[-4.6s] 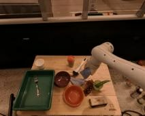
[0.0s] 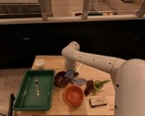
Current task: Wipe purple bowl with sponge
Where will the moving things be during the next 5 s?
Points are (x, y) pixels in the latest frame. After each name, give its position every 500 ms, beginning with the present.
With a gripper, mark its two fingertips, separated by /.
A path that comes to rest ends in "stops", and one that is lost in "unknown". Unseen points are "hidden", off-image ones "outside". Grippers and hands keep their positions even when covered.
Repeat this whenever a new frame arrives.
blue sponge: (70, 74) (68, 74) (64, 74) (59, 75) (59, 79) (63, 79) (62, 79) (60, 78) (59, 77) (62, 77) (65, 77)
robot's right gripper: (71, 72)/(70, 71) (69, 72)/(68, 72) (65, 71)/(63, 71) (59, 73)/(58, 73) (59, 77)/(57, 78) (63, 78)/(62, 78) (65, 75)/(64, 75) (62, 73)/(61, 74) (57, 77)/(56, 77) (63, 80)/(62, 80) (66, 77)/(65, 77)

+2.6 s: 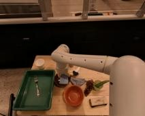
blue sponge: (64, 79) (62, 78) (60, 78) (60, 77) (63, 77) (66, 77) (63, 76) (60, 80) (62, 82) (65, 79) (65, 76)
purple bowl: (62, 79) (62, 79) (62, 79) (62, 79) (62, 79) (62, 79) (62, 80) (62, 82) stops
robot's right gripper: (64, 78)/(63, 78) (65, 74)/(64, 74) (60, 74)/(59, 74) (57, 78)/(56, 78) (65, 80)/(63, 80) (66, 76)/(65, 76) (62, 74)/(61, 74) (58, 79)/(57, 79) (61, 81)/(60, 81) (66, 78)/(65, 78) (66, 75)/(65, 75)

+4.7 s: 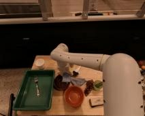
blue sponge: (67, 77) (64, 75) (60, 77) (62, 78) stops
robot's right gripper: (66, 77)/(65, 77) (64, 74)/(63, 74) (58, 75)/(57, 76) (62, 77)/(61, 77) stops

